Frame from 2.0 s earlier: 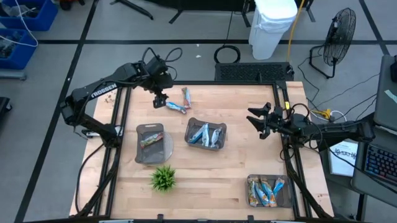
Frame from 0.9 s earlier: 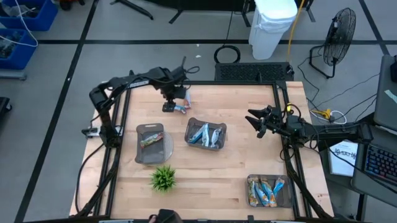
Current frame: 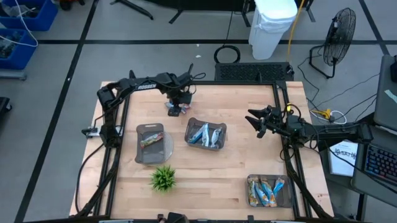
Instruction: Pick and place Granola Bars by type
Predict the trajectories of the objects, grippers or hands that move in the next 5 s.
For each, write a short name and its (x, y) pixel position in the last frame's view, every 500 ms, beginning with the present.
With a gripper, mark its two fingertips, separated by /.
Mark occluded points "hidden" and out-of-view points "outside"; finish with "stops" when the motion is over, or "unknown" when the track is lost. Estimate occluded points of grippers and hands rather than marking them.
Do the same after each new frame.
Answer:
blue granola bar: (176, 107) (173, 109) (170, 110) (170, 107) (166, 102) (152, 110) (148, 121) (147, 133) (147, 142) (149, 145) (150, 147)
robot's left gripper: (180, 104)/(178, 112) (178, 109)/(176, 117) (176, 112)/(175, 117) (176, 111)/(175, 112) (174, 103)/(174, 104) (163, 108)/(163, 108) (154, 124)/(154, 124) (153, 133)/(154, 134) (155, 139)/(156, 139) (157, 143)/(157, 143) (157, 145)/(159, 148)

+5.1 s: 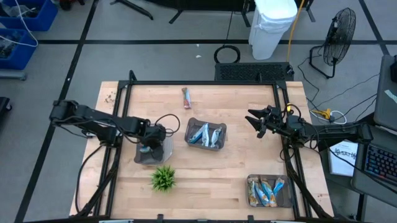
red and blue granola bar: (186, 98) (186, 98) (186, 98) (186, 98) (186, 98) (186, 98) (186, 98) (187, 99) (188, 101) (189, 104) (185, 89)
robot's left gripper: (156, 143)/(159, 148) (160, 134)/(165, 141) (164, 121)/(171, 124) (174, 106)/(184, 106) (178, 100)/(191, 99) (181, 99)/(192, 97) (180, 100)/(191, 98) (181, 101)/(189, 99) (185, 101)/(188, 101) (189, 110)/(189, 110) (183, 94)/(183, 94)

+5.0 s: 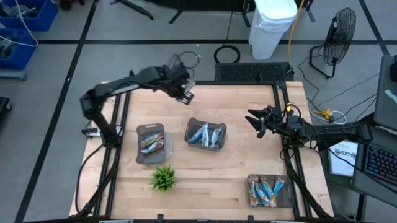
blue granola bar: (153, 147) (153, 147) (153, 147) (152, 149) (152, 151) (152, 153) stops
red and blue granola bar: (185, 89) (158, 95) (150, 120) (150, 129) (151, 138) (151, 144) stops
robot's left gripper: (183, 94)/(183, 94) (152, 97)/(152, 97) (144, 120)/(144, 120) (146, 139)/(146, 139) (148, 149)/(148, 149) (147, 154)/(147, 154) (147, 154)/(147, 155) (149, 150)/(149, 157) (150, 146)/(149, 160) (156, 137)/(153, 152) (151, 98)/(159, 112)

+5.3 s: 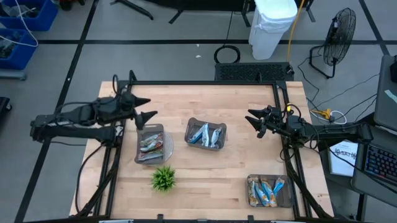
robot's left gripper: (151, 99)/(158, 110) (154, 106)/(159, 116) (155, 113)/(159, 124) stops

